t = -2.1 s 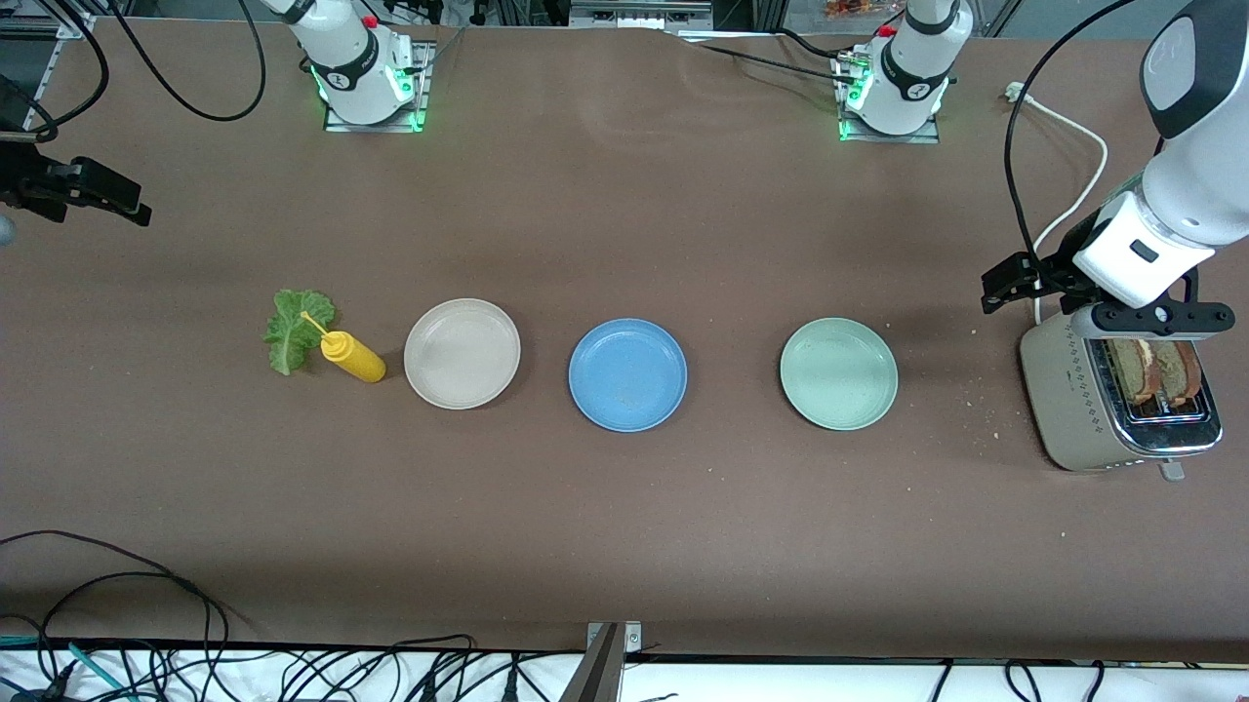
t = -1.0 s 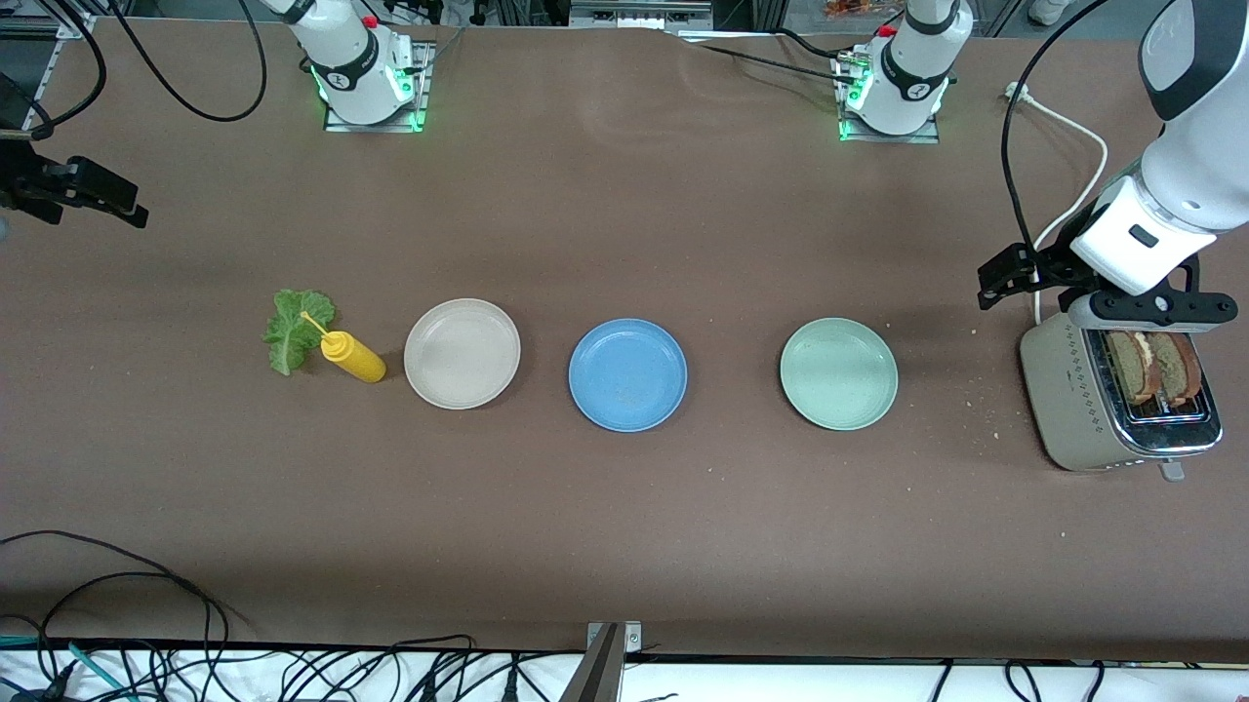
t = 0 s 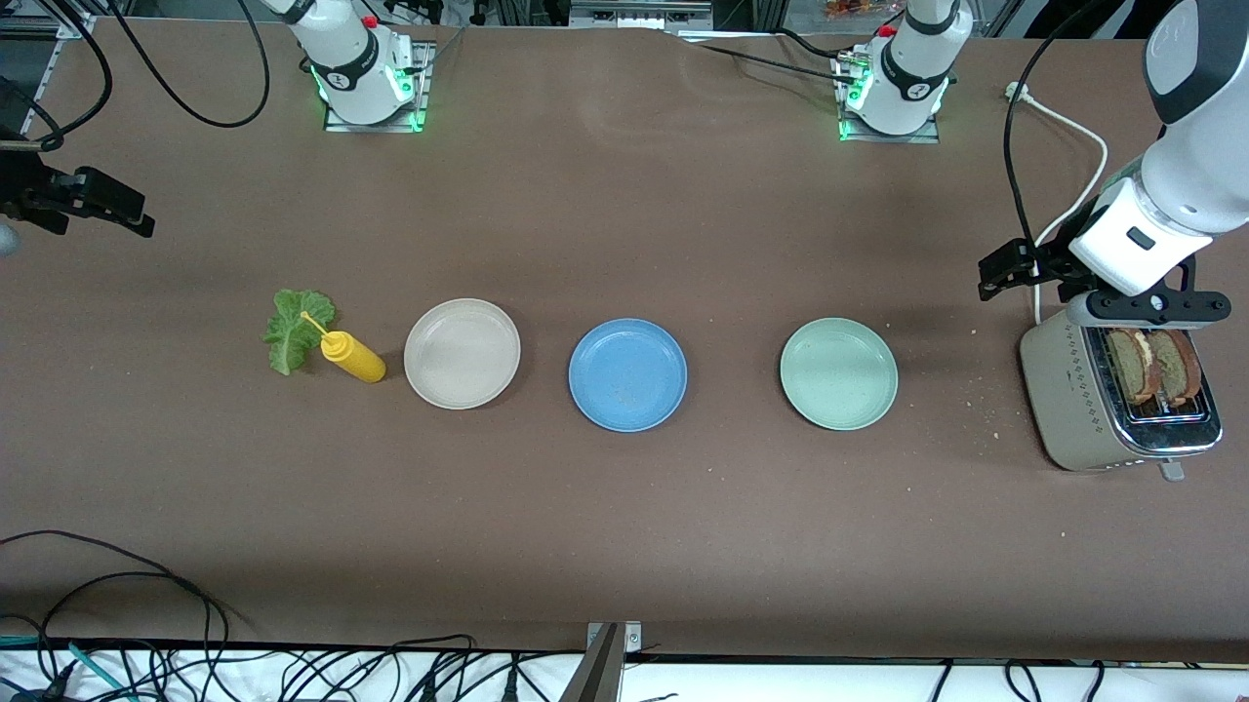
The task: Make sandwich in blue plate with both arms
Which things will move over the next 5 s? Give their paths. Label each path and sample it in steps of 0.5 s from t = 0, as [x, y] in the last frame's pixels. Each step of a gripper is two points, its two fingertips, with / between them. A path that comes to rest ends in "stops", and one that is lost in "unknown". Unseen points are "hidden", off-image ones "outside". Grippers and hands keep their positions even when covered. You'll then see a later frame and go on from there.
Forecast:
robot's left gripper: [983, 292]/[1057, 294] [982, 284]/[1055, 286] [985, 283]/[1057, 284] [987, 278]/[1060, 279] [995, 276]/[1067, 276] [1003, 277]/[1076, 276] [1003, 276]/[1076, 275] [1014, 273]/[1088, 272] [1053, 272]/[1127, 272] [1052, 265]/[1127, 265] [1059, 265]/[1134, 264]

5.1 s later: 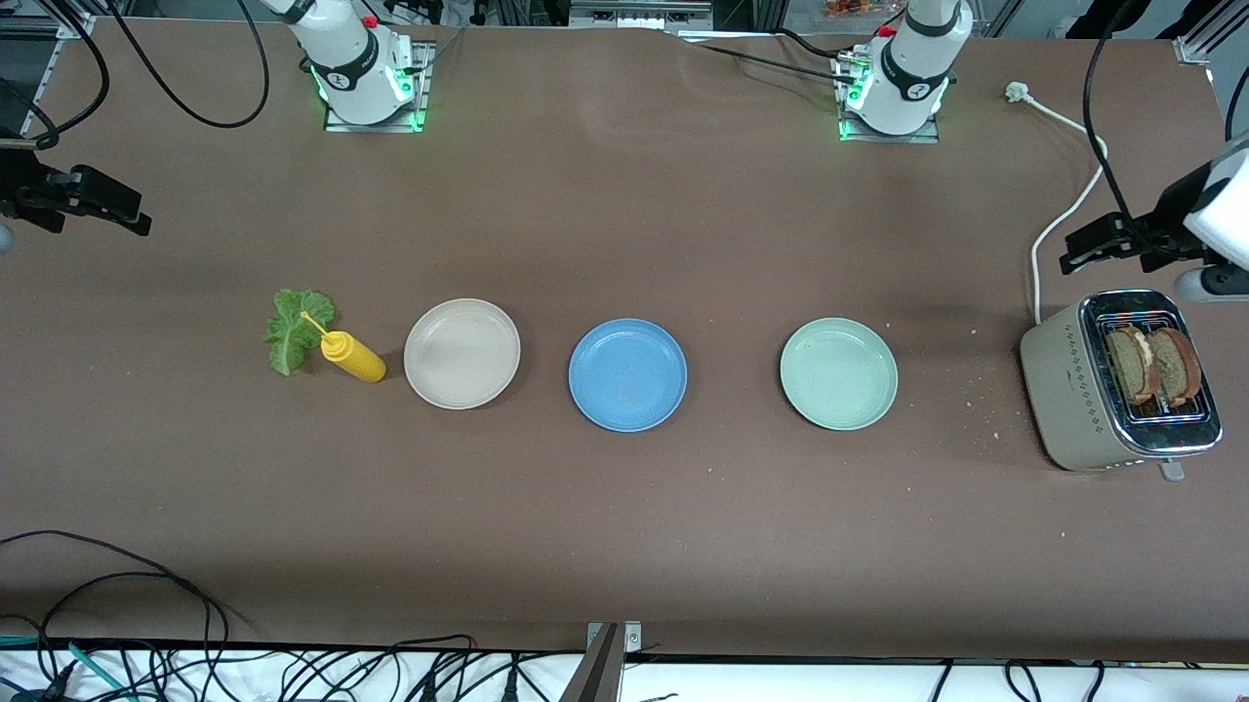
brown bread slice: [1124, 367] [1124, 367] [1124, 367] [1124, 367] [1124, 367] [1123, 350] [1120, 318] [1048, 293] [834, 327] [683, 361] [633, 370]
robot's left gripper: [1065, 266]/[1139, 264] [1091, 300]/[1161, 294] [1106, 350]/[1176, 343] [1094, 362]/[1158, 355] [1097, 361]/[1154, 356] [1124, 356]/[1134, 355] [1182, 313]/[1190, 313] [1072, 268]/[1079, 266] [841, 311]/[846, 310] [683, 336]/[687, 335] [629, 353]/[633, 352]

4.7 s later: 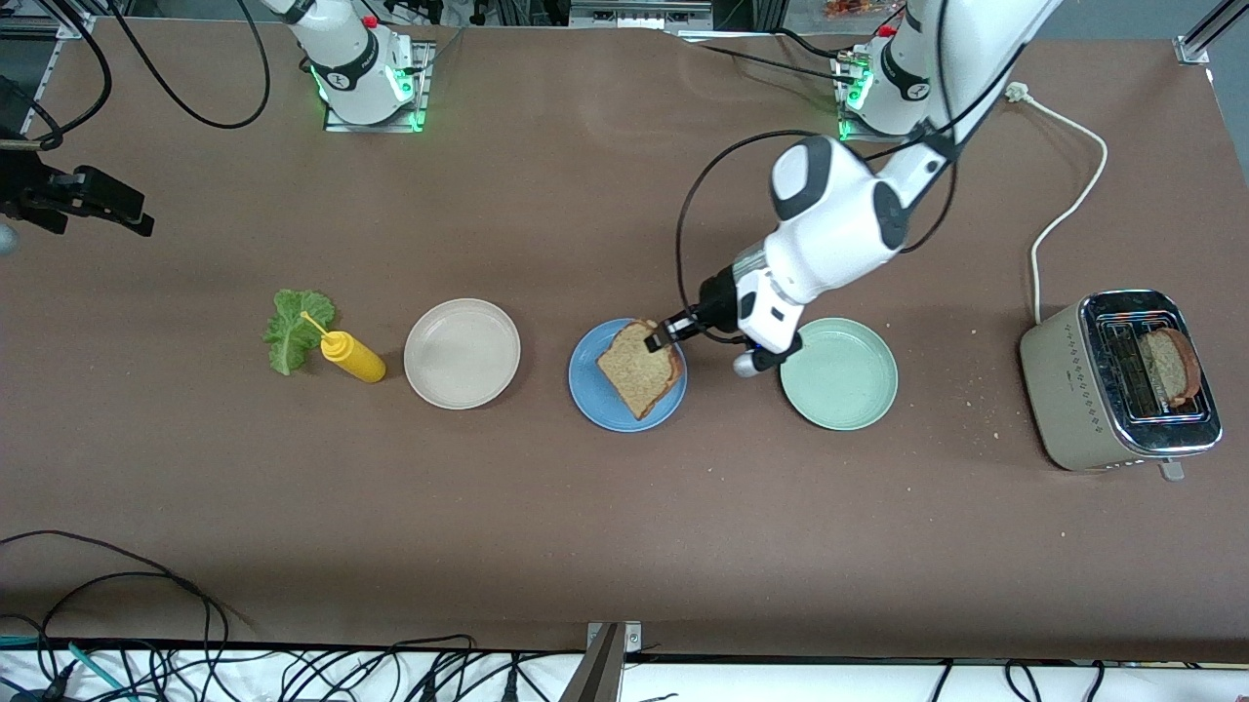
brown bread slice: [638, 369] [630, 371] [621, 374] [613, 376] [619, 376] [629, 376] stops
robot's left gripper: [646, 345]/[650, 344] [629, 358]/[633, 357] [617, 357]/[621, 356] [617, 356]/[620, 355] [614, 358]/[626, 354] [632, 362]/[670, 349] [658, 349]/[704, 339] [794, 360]/[845, 344] [919, 371]/[987, 357] [1035, 352]/[1109, 343] [1083, 346]/[1159, 338]
robot's right gripper: [66, 226]/[146, 229] [66, 226]/[146, 229] [66, 226]/[146, 229] [68, 223]/[148, 226] [70, 220]/[149, 223] [70, 220]/[149, 223] [85, 232]/[162, 235] [81, 240]/[159, 244] [111, 281]/[183, 286] [146, 315]/[209, 328] [196, 342]/[250, 356]

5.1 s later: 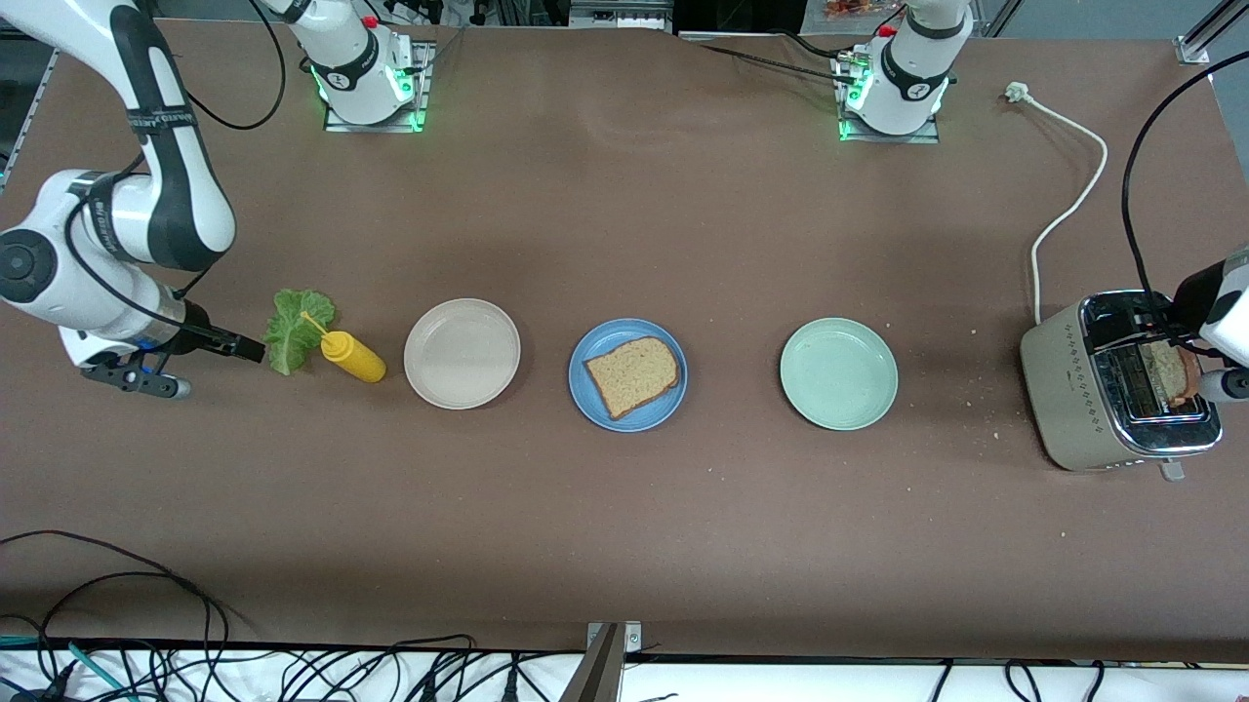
green lettuce leaf: [297, 328] [297, 328] [297, 328] [278, 323] [258, 318] [290, 303] [346, 284] [466, 307] [572, 356] [616, 382] [638, 380]
robot's right gripper: [201, 342]/[254, 357] [231, 343]/[280, 360] [257, 336]/[301, 350] [274, 342]/[290, 347] [259, 345]/[267, 348] [211, 319]/[221, 322] [277, 307]/[287, 311] [445, 331]/[452, 338] [537, 374]/[540, 383] [583, 395]/[585, 404] [617, 375]/[620, 390]

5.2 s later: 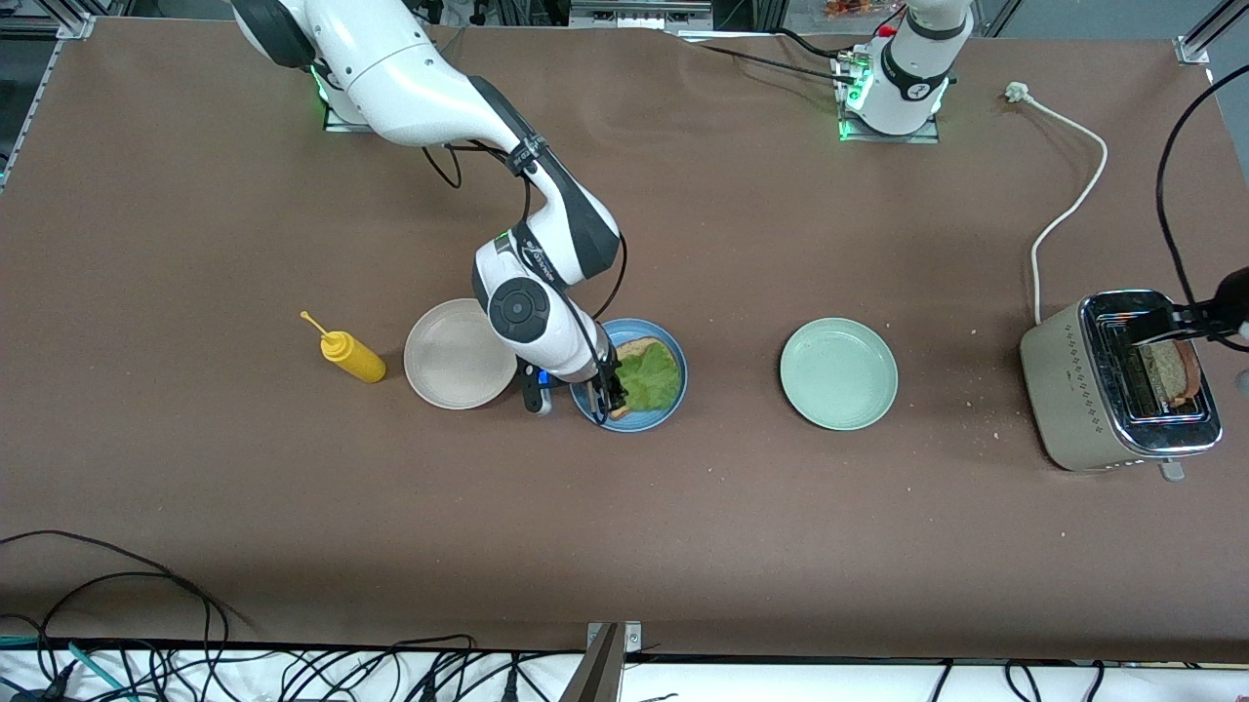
brown bread slice: [1163, 367] [1163, 367] [1163, 367] [1163, 367] [1164, 365] [1180, 338] [1196, 312] [1166, 297] [1097, 299] [1042, 322] [1030, 331]
robot's left gripper: [1127, 340]/[1204, 333] [1188, 345]/outside [1172, 363]/[1233, 347] [1156, 364]/[1204, 351] [1174, 359]/[1182, 357] [1226, 335]/[1232, 334] [1247, 277]/outside [1201, 263]/[1208, 262] [1117, 269]/[1123, 268] [1064, 297]/[1069, 297] [1052, 307]/[1058, 306]
robot's right gripper: [615, 370]/[621, 395] [582, 367]/[598, 417] [477, 352]/[522, 392] [355, 345]/[421, 361] [243, 332]/[311, 330] [211, 301]/[264, 278] [216, 312]/[250, 273] [251, 354]/[274, 308] [309, 388]/[323, 339] [340, 388]/[350, 337] [356, 388]/[365, 339]

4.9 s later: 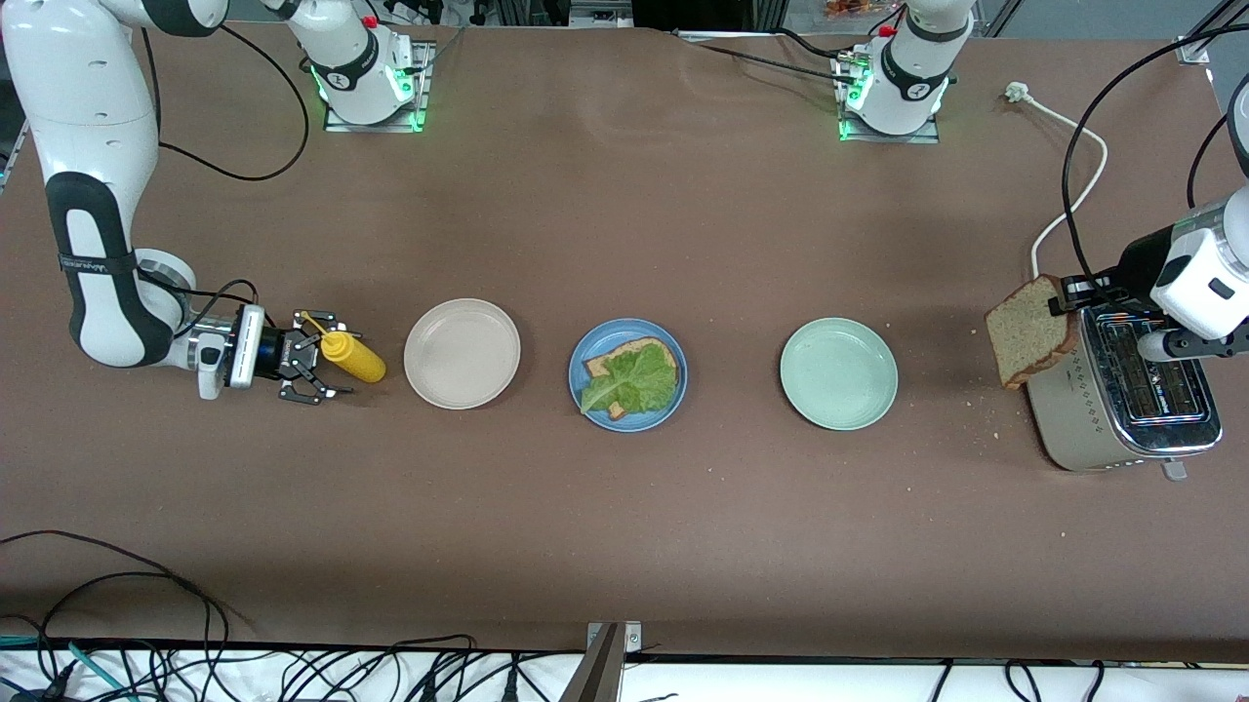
brown bread slice: [1030, 331] [1030, 331] [1030, 331] [1030, 331] [1030, 331] [1030, 331] [1030, 331] [1030, 331] [1027, 331] [954, 332] [830, 333]
yellow mustard bottle: [351, 355] [353, 360] [352, 375] [370, 391] [393, 383] [444, 358] [507, 343] [523, 338] [495, 341] [441, 361] [389, 392]
robot's left gripper: [1053, 306]/[1058, 306] [1052, 307]/[1057, 307] [1052, 308]/[1058, 307] [1052, 308]/[1058, 307] [1052, 308]/[1057, 307] [1052, 308]/[1057, 307] [1051, 308]/[1056, 307] [1051, 308]/[1056, 307] [1050, 307]/[1055, 307] [1013, 308]/[1018, 308] [862, 311]/[866, 309]
robot's right gripper: [351, 388]/[360, 337] [372, 377]/[375, 352] [369, 381]/[369, 375] [358, 396]/[359, 395] [393, 386]/[393, 384] [460, 362]/[460, 361] [496, 353]/[496, 352] [510, 347]/[510, 346] [496, 350]/[496, 349] [451, 369]/[452, 368] [384, 402]/[385, 401]

